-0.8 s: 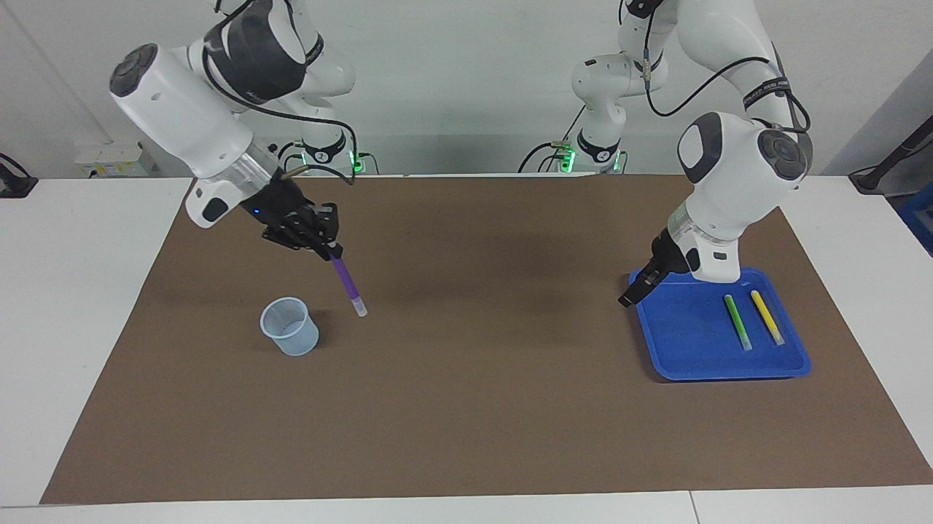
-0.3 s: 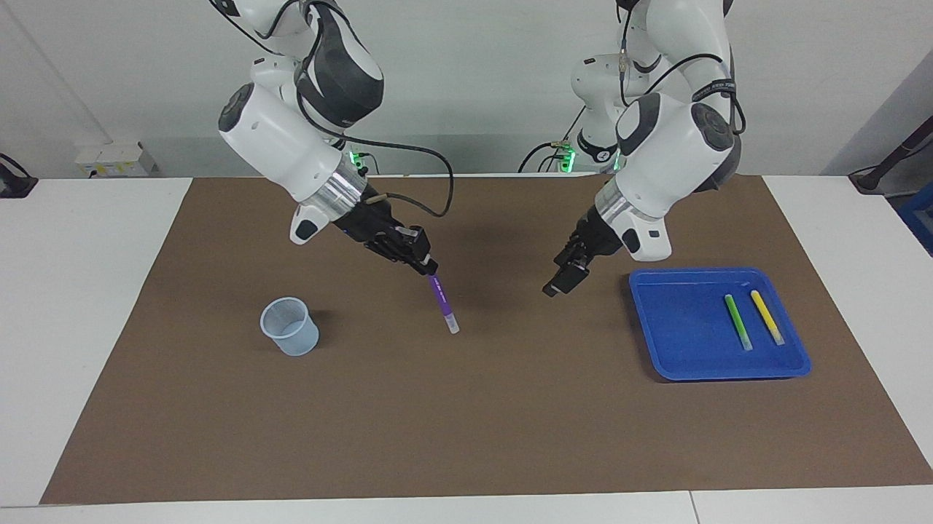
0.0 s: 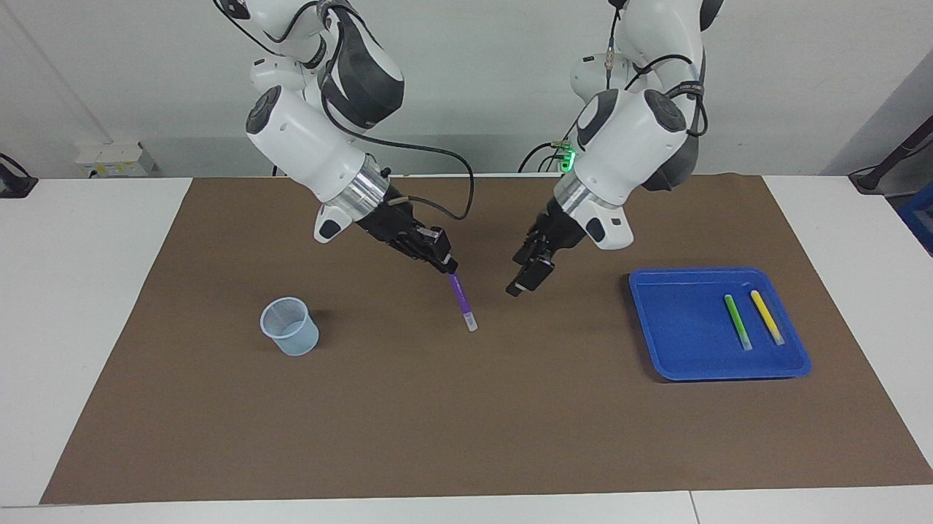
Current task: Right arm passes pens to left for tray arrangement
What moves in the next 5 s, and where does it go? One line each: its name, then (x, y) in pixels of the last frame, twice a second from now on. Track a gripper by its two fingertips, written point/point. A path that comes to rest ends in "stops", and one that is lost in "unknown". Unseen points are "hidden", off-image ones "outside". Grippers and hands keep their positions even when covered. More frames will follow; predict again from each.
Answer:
purple pen: (462, 300) (464, 303) (464, 302) (464, 299) (462, 297) (482, 298) (539, 301) (604, 302) (668, 306) (702, 314) (700, 323)
robot's left gripper: (512, 293)/(516, 264) (465, 297)/(464, 272) (461, 302)/(456, 281) (461, 299)/(459, 294) (459, 298)/(458, 292) (473, 301)/(472, 295) (535, 304)/(536, 298) (600, 303)/(603, 298) (667, 299)/(674, 297) (701, 312)/(709, 312) (694, 320)/(702, 320)
robot's right gripper: (447, 269)/(454, 270) (449, 272)/(455, 272) (450, 271)/(457, 272) (448, 273)/(455, 274) (444, 273)/(459, 274) (404, 272)/(439, 275) (294, 262)/(337, 259) (200, 243)/(249, 242) (198, 232)/(250, 233) stops

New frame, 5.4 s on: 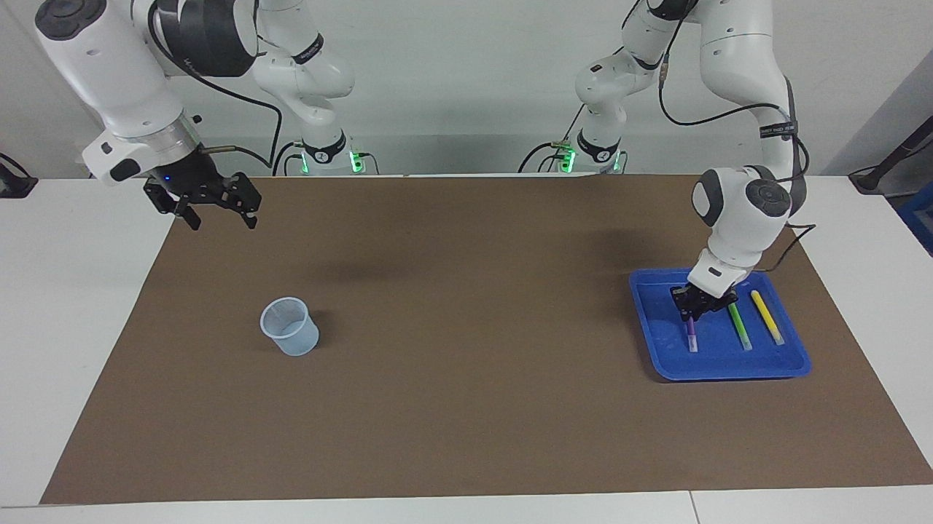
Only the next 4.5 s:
robot's left gripper: (686, 320)/(694, 320) (678, 318)/(717, 317) (695, 315)/(739, 314) (677, 277)/(725, 274) (677, 222)/(728, 218) (652, 218)/(700, 216) (650, 218)/(698, 216) (652, 219)/(700, 217) stops
robot's right gripper: (199, 226)/(251, 225) (199, 222)/(251, 221) (200, 216)/(253, 214) (201, 206)/(254, 204) (203, 205)/(256, 203) (207, 204)/(260, 202) (206, 204)/(259, 202) (207, 204)/(260, 202) (208, 204)/(261, 202) (214, 204)/(268, 201)

